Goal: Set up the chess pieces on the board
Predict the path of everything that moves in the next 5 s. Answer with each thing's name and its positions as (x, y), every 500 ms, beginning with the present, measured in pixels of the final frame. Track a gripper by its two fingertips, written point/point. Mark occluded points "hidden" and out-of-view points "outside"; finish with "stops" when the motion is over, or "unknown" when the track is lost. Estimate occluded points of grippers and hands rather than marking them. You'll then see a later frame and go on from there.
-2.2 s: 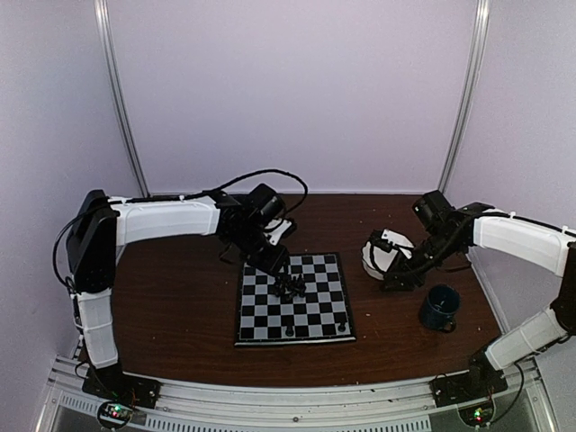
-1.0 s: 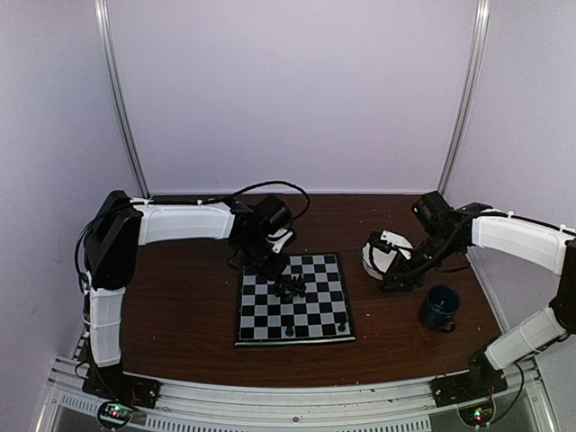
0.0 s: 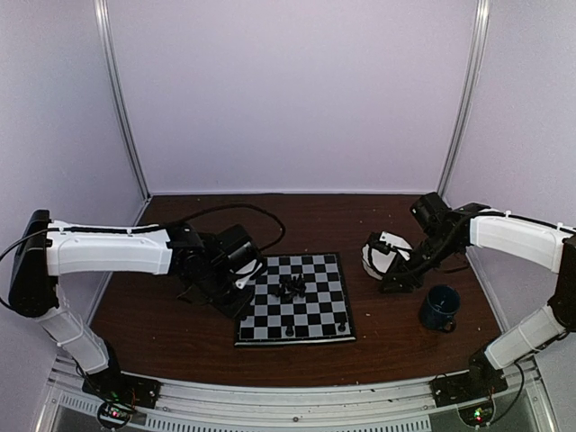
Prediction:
black rook: (243, 316) (247, 325) (247, 332) stops
black pawn: (284, 280) (284, 280) (284, 280) (284, 280) (284, 280) (284, 280) (284, 280) (284, 280) (284, 280) (286, 280) (317, 274)
robot's left gripper: (241, 311)/(244, 312) (246, 321)/(249, 323) (244, 327)/(246, 329) (246, 326)/(249, 328) (241, 321)/(253, 330) (231, 231)/(248, 239) (212, 231)/(227, 234) (210, 217)/(224, 219) (210, 217)/(224, 219) (209, 217)/(223, 218) (212, 221)/(225, 222)
robot's right gripper: (380, 291)/(384, 281) (380, 291)/(384, 281) (380, 291)/(384, 282) (380, 291)/(384, 282) (380, 292)/(384, 282) (353, 256)/(357, 248) (295, 267)/(299, 258) (285, 276)/(290, 266) (282, 280)/(285, 273) (283, 277)/(284, 276) (313, 259)/(314, 257)

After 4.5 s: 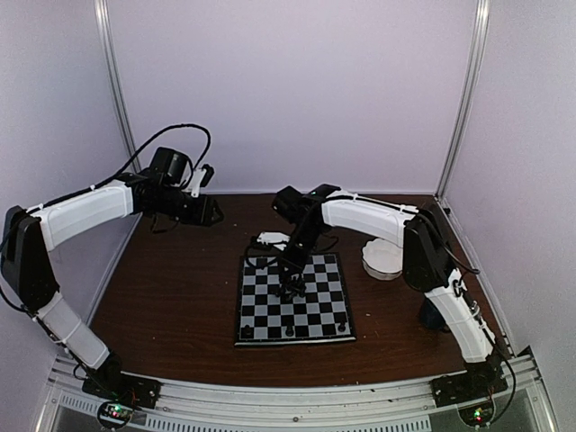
black pawn: (284, 280) (315, 274) (337, 297) (339, 306) (339, 311) (340, 315) stops
robot's left gripper: (209, 217)/(223, 218) (212, 221)/(225, 222) (212, 222)/(225, 223) (212, 223)/(225, 224) (212, 223)/(225, 224) (212, 223)/(225, 224) (212, 223)/(225, 224) (212, 223)/(226, 224) (213, 225)/(226, 226) (221, 228)/(233, 230) (221, 228)/(233, 229)
robot's right gripper: (283, 277)/(284, 276) (310, 257)/(310, 255) (344, 304)/(345, 302) (340, 306)/(341, 304) (340, 310)/(341, 308) (341, 315)/(342, 312) (341, 318)/(341, 315) (341, 318)/(341, 313) (338, 306)/(339, 298) (312, 282)/(313, 274) (299, 281)/(301, 274)

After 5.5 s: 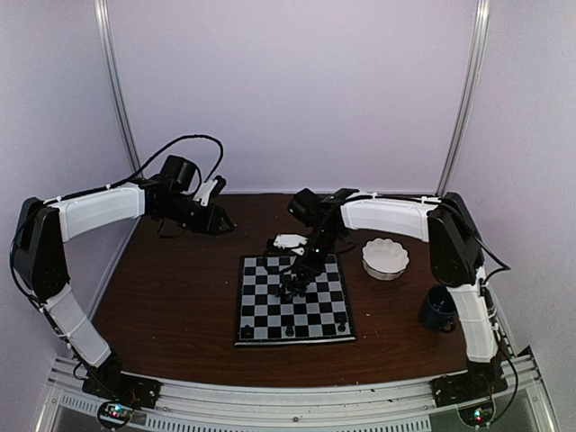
black pawn: (299, 281) (297, 282) (308, 280) (322, 305) (328, 316) stops
robot's right gripper: (300, 279)/(302, 274) (300, 277)/(301, 275) (318, 270)/(318, 268) (331, 312)/(331, 311) (328, 318)/(328, 316) (328, 319)/(328, 315) (312, 281)/(314, 272) (296, 269)/(298, 262) (293, 279)/(296, 272) (294, 280)/(295, 278) (296, 265)/(297, 264)

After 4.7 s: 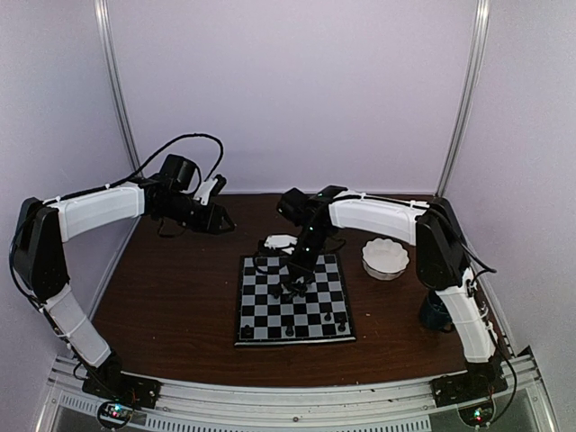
black pawn: (290, 283) (303, 295) (311, 307) (313, 317) stops
black pawn: (276, 293) (269, 291) (263, 290) (260, 292) (264, 293) (269, 294) (272, 294) stops
robot's left gripper: (221, 227)/(234, 228) (221, 227)/(234, 229) (221, 228)/(233, 229) (221, 228)/(233, 229) (221, 228)/(233, 229) (221, 228)/(233, 229) (221, 228)/(233, 229) (221, 228)/(233, 229) (221, 228)/(233, 229) (221, 228)/(233, 229) (240, 250)/(255, 256)
robot's right gripper: (295, 277)/(295, 275) (307, 264)/(307, 262) (318, 309)/(318, 307) (314, 318)/(314, 316) (313, 319)/(313, 314) (312, 321)/(312, 317) (314, 317)/(314, 314) (314, 317)/(314, 314) (315, 318)/(315, 315) (315, 318)/(315, 310) (345, 263)/(347, 252)

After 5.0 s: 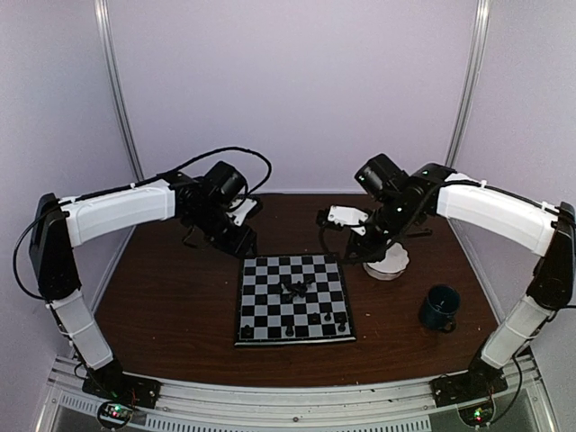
black pawn: (272, 290) (272, 290) (272, 290) (272, 290) (270, 284) (285, 262) (297, 258) (302, 257) (302, 256) (302, 257) (301, 263)
robot's left gripper: (240, 250)/(255, 256) (249, 288)/(266, 294) (255, 294)/(270, 298) (259, 299)/(269, 302) (258, 299)/(262, 301) (283, 251)/(286, 253) (296, 257)/(299, 260) (300, 256)/(303, 260) (300, 255)/(303, 259) (298, 255)/(303, 261) (246, 244)/(257, 257)
robot's right gripper: (345, 263)/(347, 252) (359, 272)/(363, 261) (357, 269)/(361, 259) (357, 270)/(361, 259) (356, 270)/(360, 260) (331, 238)/(335, 230) (309, 249)/(312, 247) (301, 249)/(303, 249) (300, 249)/(301, 249) (301, 251)/(301, 251) (309, 249)/(309, 248)

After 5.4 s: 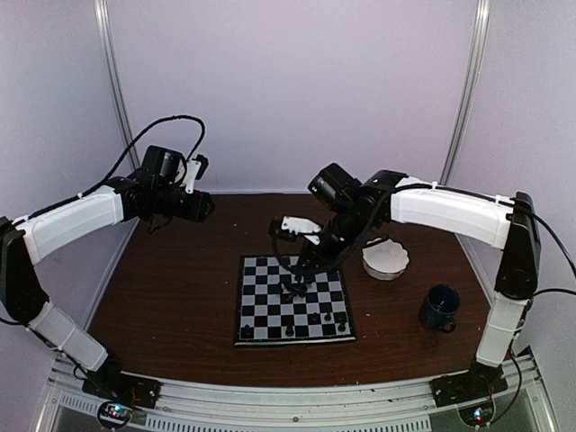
black pawn: (298, 278) (300, 307) (301, 316) stops
robot's left gripper: (201, 205)/(215, 209) (202, 211)/(216, 213) (203, 206)/(216, 208) (203, 206)/(216, 208) (204, 206)/(217, 208) (204, 206)/(217, 208) (221, 222)/(234, 224) (257, 274)/(273, 277) (268, 281)/(283, 284) (268, 287)/(283, 290) (271, 288)/(284, 291)
robot's right gripper: (298, 274)/(298, 272) (300, 311)/(300, 308) (300, 317)/(300, 314) (299, 318)/(299, 314) (299, 320)/(298, 316) (299, 321)/(299, 315) (318, 294)/(319, 281) (364, 297)/(367, 285) (360, 291)/(363, 278) stops

